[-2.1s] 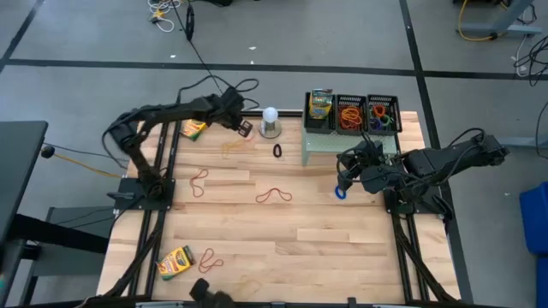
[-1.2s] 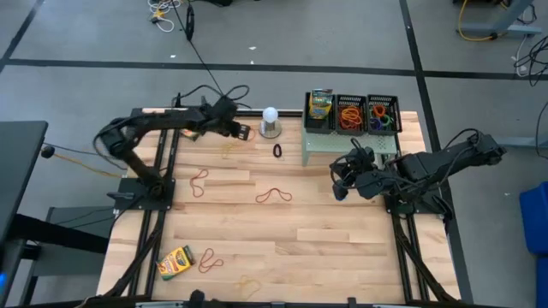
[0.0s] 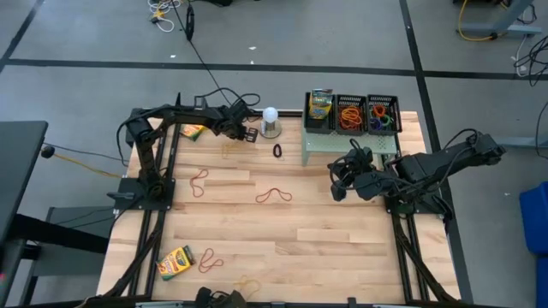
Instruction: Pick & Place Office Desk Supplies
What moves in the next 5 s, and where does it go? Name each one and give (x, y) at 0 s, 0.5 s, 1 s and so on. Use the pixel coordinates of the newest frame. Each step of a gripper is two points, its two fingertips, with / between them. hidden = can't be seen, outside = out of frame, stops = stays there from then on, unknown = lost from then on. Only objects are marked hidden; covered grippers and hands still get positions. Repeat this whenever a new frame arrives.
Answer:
orange rubber band: (245, 134) (245, 134) hidden hidden (272, 174) (275, 181) (277, 183) hidden hidden (345, 114) (349, 116)
robot's left gripper: (242, 136)/(242, 136) (240, 134)/(240, 134) (239, 134)/(239, 134) (251, 148)/(251, 148) (271, 169)/(271, 169) (275, 174)/(275, 174) (277, 181)/(277, 181) (269, 176)/(270, 179) (263, 177)/(263, 178) (261, 177)/(261, 178) (261, 181)/(261, 182)
robot's right gripper: (328, 166)/(329, 166) (328, 166)/(328, 166) (328, 165)/(329, 165) (329, 166)/(329, 166) (300, 183)/(302, 179) (277, 191)/(283, 182) (271, 188)/(274, 183) (284, 181)/(284, 181) (324, 140)/(324, 140) (352, 111)/(352, 111) (346, 116)/(350, 114)

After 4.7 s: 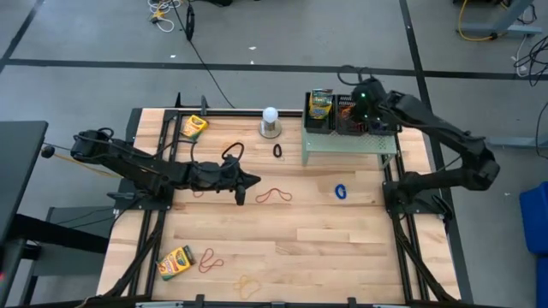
red rubber band: (210, 261) (210, 261) (210, 261) (210, 261) (210, 261) (210, 261) (210, 261) (210, 261) (215, 252) (226, 231) (260, 194)
robot's left gripper: (261, 179)/(261, 179) (261, 180)/(261, 181) (261, 181)/(261, 182) (259, 182)/(259, 182) (249, 199)/(250, 200) (242, 225)/(243, 233) (210, 256)/(212, 264) (200, 261)/(204, 268) (201, 259)/(202, 260) (222, 226)/(222, 226) (264, 193)/(264, 193)
robot's right gripper: (350, 113)/(350, 113) (344, 111)/(353, 108) (340, 122)/(343, 119) (317, 172)/(317, 171) (321, 174)/(321, 174) (321, 175)/(321, 175) (321, 180)/(321, 179) (321, 180)/(321, 179) (322, 176)/(322, 176) (322, 175)/(322, 175) (320, 172)/(320, 172)

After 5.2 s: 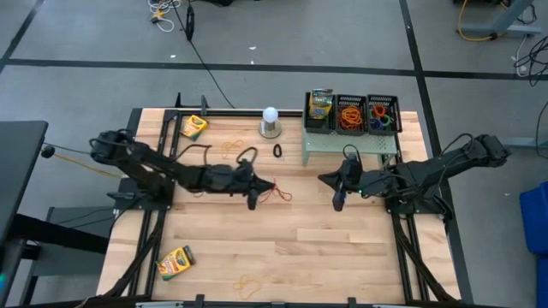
red rubber band: (275, 187) (299, 194) (299, 194) (308, 183) (319, 170) (330, 157) (345, 114) (347, 118) (352, 118) stops
robot's left gripper: (274, 185)/(274, 185) (297, 193)/(297, 193) (299, 195)/(299, 195) (300, 193)/(300, 194) (290, 184)/(291, 190) (278, 183)/(278, 184) (277, 178)/(277, 179) stops
robot's right gripper: (319, 177)/(319, 177) (305, 197)/(308, 189) (298, 201)/(301, 191) (295, 196)/(296, 195) (298, 195)/(298, 195) (329, 156)/(329, 156) (350, 112)/(350, 112) (345, 117)/(353, 111) (343, 108)/(356, 101) (343, 120)/(355, 110) (345, 126)/(359, 114)

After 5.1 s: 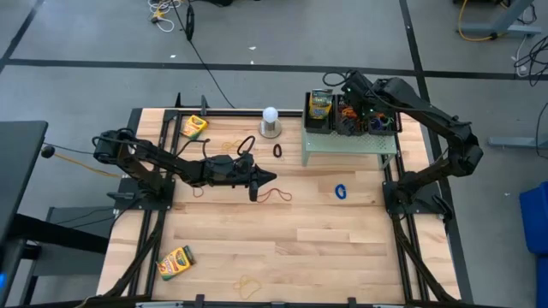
yellow rubber band: (247, 287) (247, 287) (247, 287) (247, 287) (247, 287) (247, 287) (247, 287) (247, 286) (246, 285) (249, 226) (255, 207)
robot's left gripper: (276, 176)/(277, 176) (276, 175)/(276, 176) (275, 175)/(275, 176) (274, 175)/(275, 176) (263, 183)/(263, 183) (234, 238)/(234, 238) (239, 280)/(241, 285) (241, 280)/(245, 285) (239, 274)/(239, 274) (252, 239)/(252, 239) (254, 204)/(254, 204)
robot's right gripper: (348, 124)/(361, 112) (348, 122)/(361, 104) (345, 150)/(354, 129) (336, 164)/(346, 151) (327, 197)/(329, 194) (333, 194)/(333, 194) (329, 184)/(329, 184) (322, 185)/(322, 185) (321, 185)/(321, 185) (319, 186)/(319, 185) (305, 192)/(305, 191)

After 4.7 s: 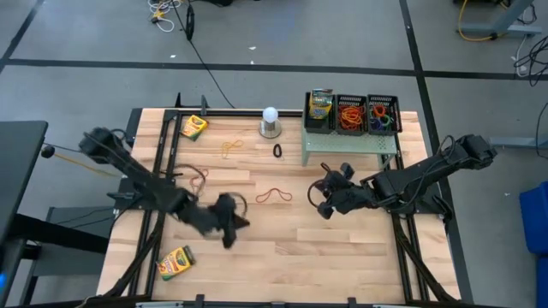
yellow rubber band: (249, 226) (259, 195) (262, 189) (262, 183) (267, 174) (291, 156) (334, 124) hidden hidden (348, 115) (348, 115)
robot's left gripper: (251, 223)/(251, 223) (259, 195)/(259, 195) (261, 182)/(261, 182) (261, 182)/(261, 182) (258, 183)/(257, 187) (250, 179)/(248, 188) (252, 175)/(251, 179) (252, 173)/(252, 174) (252, 171)/(252, 171) (250, 178)/(250, 178) (247, 174)/(247, 174)
robot's right gripper: (316, 186)/(316, 186) (291, 197)/(293, 193) (261, 195)/(269, 181) (253, 179)/(258, 171) (262, 175)/(262, 175) (287, 158)/(287, 158) (337, 111)/(337, 111) (352, 97)/(352, 97) (352, 109)/(361, 107) (347, 109)/(359, 103) (330, 158)/(330, 157)

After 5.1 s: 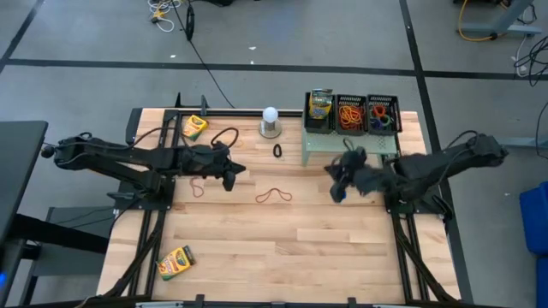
yellow crayon box: (176, 263) (176, 263) (176, 263) (180, 262) (202, 257) (225, 252) (252, 243) (278, 234) (289, 231) stops
robot's left gripper: (246, 169)/(246, 169) (220, 209)/(220, 210) (187, 249)/(182, 257) (190, 257)/(186, 264) (194, 263)/(194, 263) (232, 237)/(232, 237) (279, 219)/(279, 219) (285, 217)/(285, 222) (264, 210)/(264, 210) (252, 197)/(252, 197) (252, 192)/(252, 193)
robot's right gripper: (325, 167)/(325, 166) (321, 177)/(321, 177) (321, 177)/(321, 177) (321, 177)/(321, 177) (321, 177)/(321, 177) (321, 177)/(321, 177) (321, 179)/(321, 179) (320, 182)/(320, 181) (308, 208)/(309, 206) (295, 223)/(300, 216) (291, 224)/(293, 219)

